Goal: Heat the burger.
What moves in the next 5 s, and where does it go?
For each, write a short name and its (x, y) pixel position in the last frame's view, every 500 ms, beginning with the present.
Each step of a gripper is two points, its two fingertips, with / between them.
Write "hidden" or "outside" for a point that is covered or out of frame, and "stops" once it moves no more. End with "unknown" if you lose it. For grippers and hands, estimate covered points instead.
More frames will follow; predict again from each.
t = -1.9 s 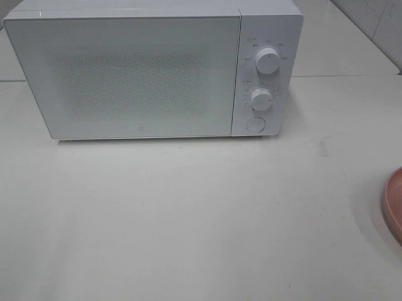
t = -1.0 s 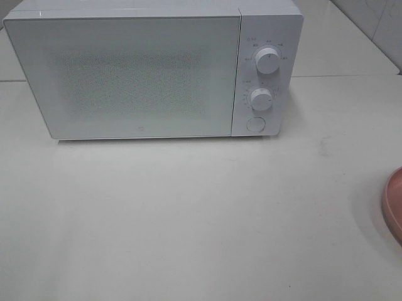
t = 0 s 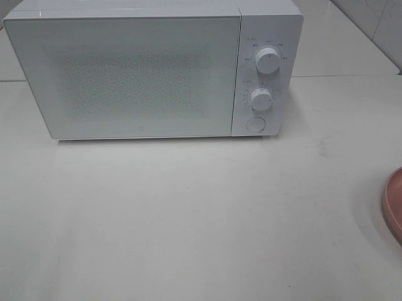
black robot gripper: outside outside outside (374, 90)/(378, 87) (330, 105)/(335, 102) (293, 119)/(297, 117) (283, 137)/(287, 135) (274, 136)/(278, 135) (289, 129)/(293, 130) (291, 155)/(290, 150) (281, 155)/(280, 150)

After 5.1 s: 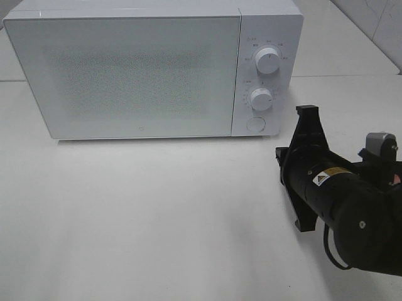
white microwave door: (129, 78) (129, 78) (129, 78) (129, 78) (129, 78) (129, 78) (129, 78) (129, 78) (114, 113) (75, 142) (70, 144)
black robot gripper: (279, 156)/(278, 150) (270, 147)/(270, 142) (262, 138)/(262, 133) (254, 129)/(254, 125) (253, 129)/(253, 125) (253, 128)/(253, 124) (253, 127)/(253, 123) (254, 126)/(254, 122) (254, 126)/(254, 122) (253, 122)/(253, 119) (252, 130)/(253, 127)

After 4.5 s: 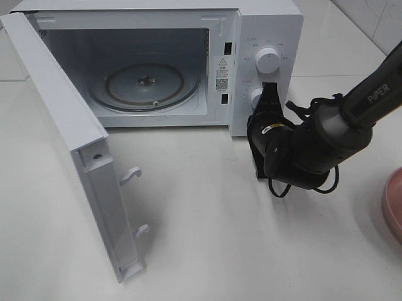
white microwave door: (75, 142) (70, 144) (64, 147) (59, 149) stops
black robot gripper: (253, 122)/(253, 119) (252, 130)/(253, 127) (252, 138)/(253, 135) (263, 150)/(267, 146) (323, 178)/(337, 165) (376, 200)/(394, 180) (396, 203)/(401, 180) (389, 208)/(401, 183) (380, 218)/(401, 191) (378, 220)/(401, 194) (381, 220)/(401, 197)

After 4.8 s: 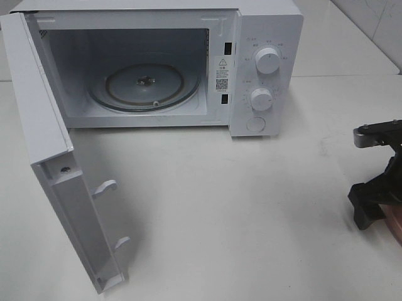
pink plate: (401, 210) (401, 209) (401, 208) hidden hidden hidden hidden (401, 185) (386, 184) (366, 184) (346, 183)
black robot gripper: (379, 219)/(401, 195) (385, 222)/(401, 199) (392, 225)/(401, 204) (399, 226)/(401, 207) (401, 221)/(401, 204) (401, 220)/(401, 205) (401, 216)/(401, 200) (401, 211)/(401, 193) (391, 204)/(393, 185) (378, 197)/(382, 178) (365, 190)/(371, 171)

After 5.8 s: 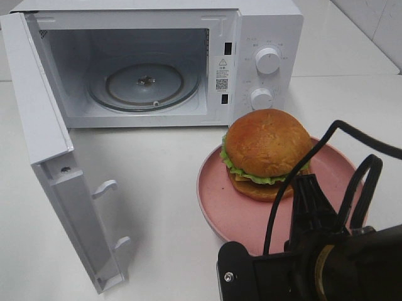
pink plate: (281, 197) (252, 192) (228, 175) (220, 163) (213, 165) (206, 167) (196, 156) (186, 143) (175, 130) (164, 122) (152, 105)
burger: (267, 155) (237, 149) (213, 135) (203, 126) (196, 129) (188, 132) (180, 123) (172, 111) (164, 100) (153, 93) (145, 78)
black robot gripper: (303, 196)/(305, 177) (279, 189)/(281, 171) (261, 168)/(261, 150) (254, 152)/(253, 136) (252, 150)/(251, 133) (250, 147)/(249, 130) (237, 135)/(235, 119) (221, 122)/(219, 106) (206, 109)/(203, 93) (193, 97)/(190, 82) (178, 82)/(176, 68)

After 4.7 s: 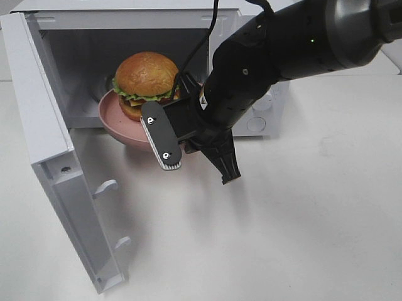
pink plate: (156, 114) (149, 100) (148, 88) (145, 83) stops
burger: (148, 87) (143, 72) (141, 60) (137, 55) (137, 58) (141, 61) stops
black robot gripper: (186, 89)/(183, 75) (173, 77)/(171, 63) (165, 66)/(162, 53) (160, 63)/(157, 49) (158, 72)/(156, 47) (161, 91)/(159, 42) (174, 118)/(172, 37) (205, 129)/(204, 30) (240, 146)/(250, 33) (260, 155)/(295, 41) outside

